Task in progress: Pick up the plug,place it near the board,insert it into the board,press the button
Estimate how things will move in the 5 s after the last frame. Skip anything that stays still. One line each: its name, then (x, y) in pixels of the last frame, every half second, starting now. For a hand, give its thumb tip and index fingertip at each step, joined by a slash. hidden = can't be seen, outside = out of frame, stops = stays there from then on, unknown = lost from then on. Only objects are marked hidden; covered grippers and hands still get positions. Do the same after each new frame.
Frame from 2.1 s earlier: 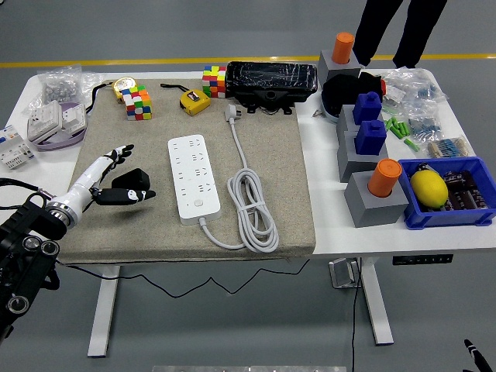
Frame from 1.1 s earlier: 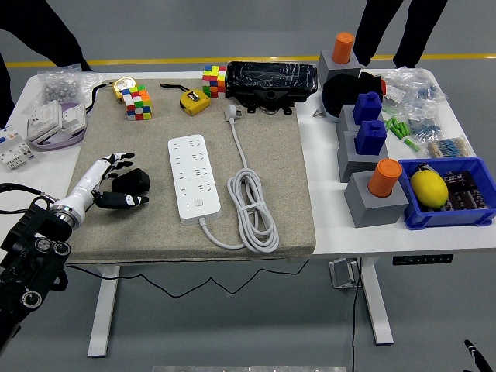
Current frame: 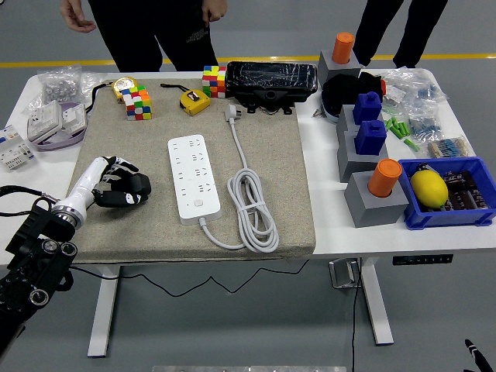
black power adapter plug: (132, 185) (131, 184) (129, 183) (128, 182) (131, 176) (148, 164) (167, 161) (184, 166) (177, 168) (175, 170) (173, 169)
left robot hand: (146, 197)/(138, 170) (147, 195)/(142, 175) (146, 193)/(139, 175) (144, 191)/(137, 174) (148, 186)/(138, 165) (165, 175)/(156, 147) (183, 174)/(177, 144) (198, 179)/(194, 149) (191, 181)/(187, 152) (190, 182)/(185, 154) (187, 181)/(183, 153)
human hand on the left: (82, 21)/(95, 28) (133, 20)/(136, 26) (126, 25)/(131, 30) (121, 19)/(128, 23) (139, 11)/(145, 16) (150, 9)/(156, 15) stops
human hand on the right: (205, 24)/(212, 20) (273, 49)/(278, 45) (235, 42)/(241, 42) (174, 68)/(177, 73) (149, 123)/(143, 132) (154, 126)/(147, 135) stops

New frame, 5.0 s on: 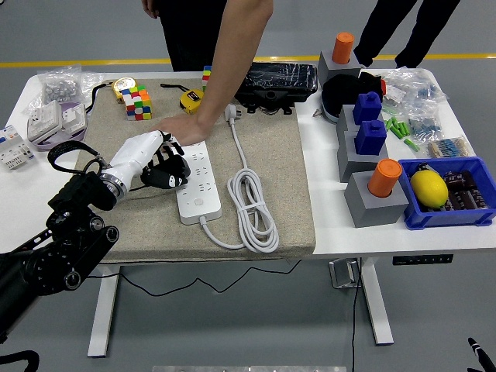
black power adapter plug: (173, 169) (171, 172) (177, 173) (171, 170) (169, 171) (169, 173) (169, 174) (167, 174) (166, 176) (165, 173) (164, 171)
left robot hand: (187, 181)/(183, 153) (186, 183)/(184, 155) (190, 185)/(192, 157) (182, 181)/(186, 154) (179, 184)/(185, 157) (177, 186)/(185, 160) (176, 187)/(185, 162) (175, 187)/(184, 162) (174, 189)/(183, 165) (170, 187)/(183, 160) (165, 184)/(186, 152)
right robot hand: (468, 369)/(470, 339) (469, 368)/(471, 337) (471, 367)/(473, 337) (473, 364)/(475, 335) (474, 363)/(476, 333) (475, 363)/(477, 332) (475, 361)/(477, 331) (476, 362)/(478, 332) (478, 364)/(479, 333) stops

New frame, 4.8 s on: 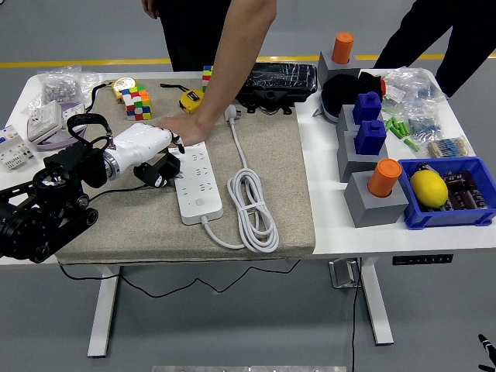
left robot hand: (165, 183)/(183, 152) (167, 185)/(189, 151) (172, 184)/(195, 148) (215, 177)/(221, 126) (196, 112)/(172, 67) (149, 139)/(126, 101) (133, 172)/(136, 136) (168, 161)/(150, 146) (161, 174)/(139, 158) (175, 180)/(153, 166) (181, 182)/(159, 169)

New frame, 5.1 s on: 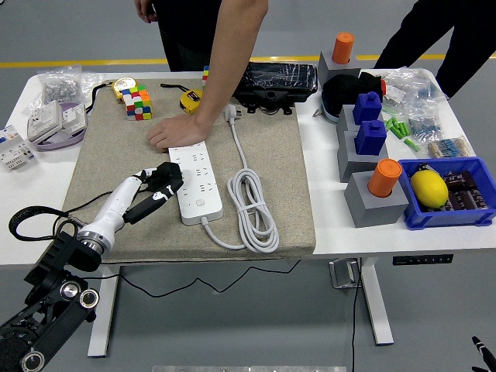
black power adapter plug: (165, 177) (166, 176) (167, 174) (174, 173) stops
left robot hand: (181, 182)/(159, 169) (184, 182)/(162, 169) (190, 181)/(165, 167) (207, 181)/(183, 163) (218, 179)/(198, 160) (225, 178)/(205, 158) (227, 179)/(207, 160) (226, 171)/(206, 150) (221, 156)/(197, 121) (205, 180)/(208, 146) (203, 210)/(220, 181)

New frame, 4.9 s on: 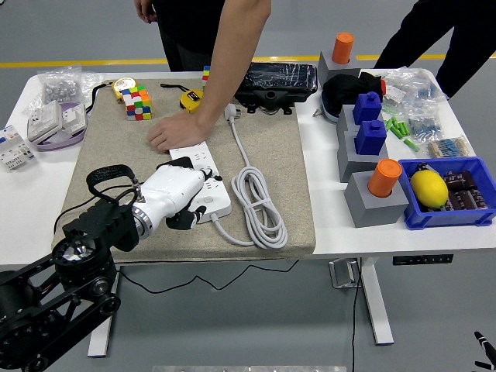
left robot hand: (205, 208)/(222, 179) (198, 220)/(212, 189) (195, 226)/(208, 201) (197, 225)/(209, 201) (197, 225)/(209, 202) (198, 222)/(210, 199) (198, 210)/(211, 185) (203, 200)/(216, 172) (206, 202)/(218, 168) (222, 205)/(218, 152) (226, 208)/(218, 148)
human hand on the left: (144, 16)/(150, 22) (146, 16)/(152, 22) (145, 15)/(150, 21) (143, 31)/(141, 36) (147, 40)/(144, 44) (147, 40)/(144, 45) (139, 36)/(137, 41) outside outside outside outside

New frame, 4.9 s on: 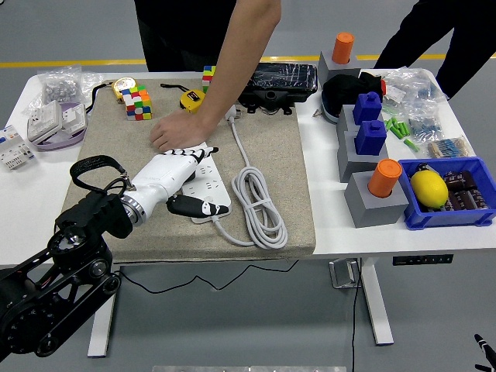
left robot hand: (228, 209)/(218, 149) (218, 205)/(217, 147) (206, 196)/(218, 169) (202, 204)/(215, 188) (201, 204)/(213, 198) (199, 203)/(211, 197) (197, 203)/(209, 195) (198, 207)/(211, 198) (199, 210)/(213, 200) (202, 178)/(217, 166) (203, 167)/(202, 128)
human hand on the left: outside outside (167, 126)/(160, 139) (191, 156)/(185, 170) (197, 164)/(191, 177) (196, 165)/(188, 176) (172, 137)/(163, 145) outside outside outside outside

